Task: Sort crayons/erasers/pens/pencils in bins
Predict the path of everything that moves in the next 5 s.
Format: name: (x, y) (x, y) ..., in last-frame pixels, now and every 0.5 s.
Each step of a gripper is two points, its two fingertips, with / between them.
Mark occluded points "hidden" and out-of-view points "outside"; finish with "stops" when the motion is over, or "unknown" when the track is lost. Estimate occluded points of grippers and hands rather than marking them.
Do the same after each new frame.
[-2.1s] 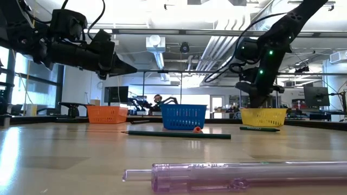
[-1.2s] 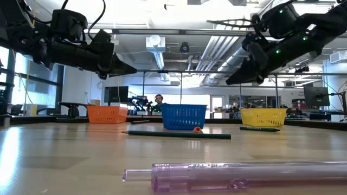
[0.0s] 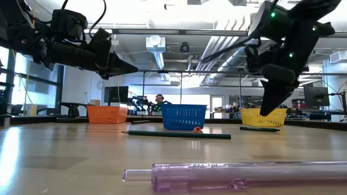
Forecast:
dark green crayon: (260, 129) (260, 129) (260, 125) (219, 85) (201, 39) (197, 25) (196, 20) (196, 15) (194, 13) (183, 20) (172, 27)
robot's left gripper: (137, 70)/(137, 70) (137, 70)/(137, 70) (137, 71)/(137, 71) (139, 68)/(139, 68) (151, 43)/(150, 41) (185, 18)/(185, 8) (193, 19)/(194, 9) (195, 5)/outside (196, 0)/outside outside (184, 9)/(184, 8)
robot's right gripper: (262, 116)/(264, 116) (270, 135)/(271, 134) (269, 132)/(269, 132) (223, 90)/(223, 90) (202, 42)/(202, 42) (198, 35)/(198, 35) (199, 32)/(199, 33) (200, 24)/(199, 25) (196, 17)/(196, 18) (196, 23)/(195, 25) (195, 30)/(194, 39)

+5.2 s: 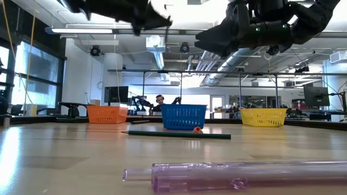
dark green crayon: (168, 30) (126, 83) hidden hidden hidden hidden hidden hidden hidden hidden hidden
robot's left gripper: (171, 24)/(171, 24) (127, 83)/(128, 83) (113, 110)/(114, 110) (116, 99)/(119, 99) (136, 92)/(139, 92) (142, 111)/(146, 110) (140, 116)/(144, 117) (136, 121)/(141, 122) (138, 122)/(139, 123) (137, 116)/(137, 116) (140, 113)/(141, 113)
robot's right gripper: (195, 38)/(194, 45) (195, 45)/(195, 45) stops

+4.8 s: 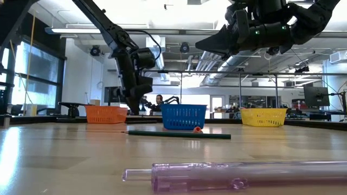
black pen: (144, 122) (144, 122) (144, 122) (142, 122) (135, 121) (131, 112) (154, 84) (178, 84) (182, 98) hidden hidden
robot's left gripper: (136, 114)/(136, 114) (140, 113)/(143, 113) (139, 119)/(142, 120) (138, 124)/(140, 125) (138, 123)/(138, 123) (133, 111)/(134, 111) (150, 85)/(150, 84) (180, 85)/(180, 84) (179, 98)/(180, 97) (178, 104)/(183, 99) (171, 78)/(173, 77)

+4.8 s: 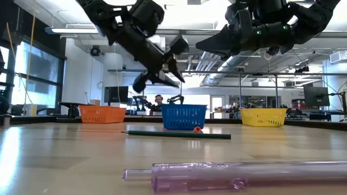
orange plastic basket: (102, 114) (102, 114) (102, 114) (106, 114) (110, 113) (114, 114) (119, 115) stops
robot's left gripper: (179, 87)/(183, 83) (132, 93)/(132, 93) (116, 100)/(120, 100) (117, 108)/(122, 108) (123, 106)/(124, 106) (130, 104)/(131, 104) (131, 104)/(134, 102) (130, 100)/(132, 100) (129, 106)/(129, 106) (119, 109)/(119, 109) (115, 109)/(115, 109)

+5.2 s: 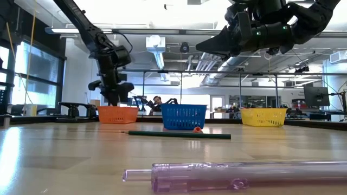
orange pen: (198, 130) (198, 130) (198, 130) (198, 130) (198, 130) (198, 130) (194, 101) (189, 71) (187, 75) (182, 104) hidden
robot's left gripper: (115, 106)/(116, 106) (133, 81)/(133, 81) (145, 58)/(145, 58) (138, 52)/(138, 52) stops
robot's right gripper: (196, 48)/(196, 48) (197, 56)/(197, 56) (200, 67)/(200, 67) (206, 62)/(207, 64) (195, 109)/(204, 112) (195, 130)/(206, 131) (200, 131)/(200, 131) (191, 63)/(191, 63) (186, 71)/(187, 71) (182, 107)/(182, 107) (182, 114)/(185, 115)

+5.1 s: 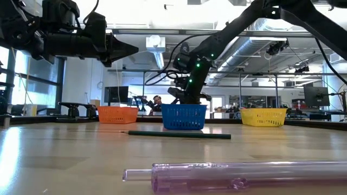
dark green pencil: (177, 134) (177, 134) (177, 134) (177, 134) (177, 134) (177, 134) (177, 134) (179, 134) (186, 128) (206, 103) (225, 78)
robot's left gripper: (138, 50)/(138, 50) (138, 50)/(138, 50) (138, 50)/(138, 50) (138, 51)/(138, 51) (139, 51)/(139, 51) (138, 52)/(138, 52) (138, 57)/(138, 57) (136, 59)/(136, 59) (135, 61)/(135, 61) (133, 65)/(133, 65) (133, 66)/(133, 66)
robot's right gripper: (182, 115)/(185, 115) (182, 96)/(182, 96) (178, 72)/(178, 72) (196, 72)/(196, 72) (187, 62)/(189, 64) (179, 87)/(183, 89) (190, 128)/(192, 127) (198, 143)/(199, 142) (200, 129)/(200, 129) (218, 78)/(218, 78) (240, 50)/(240, 50)

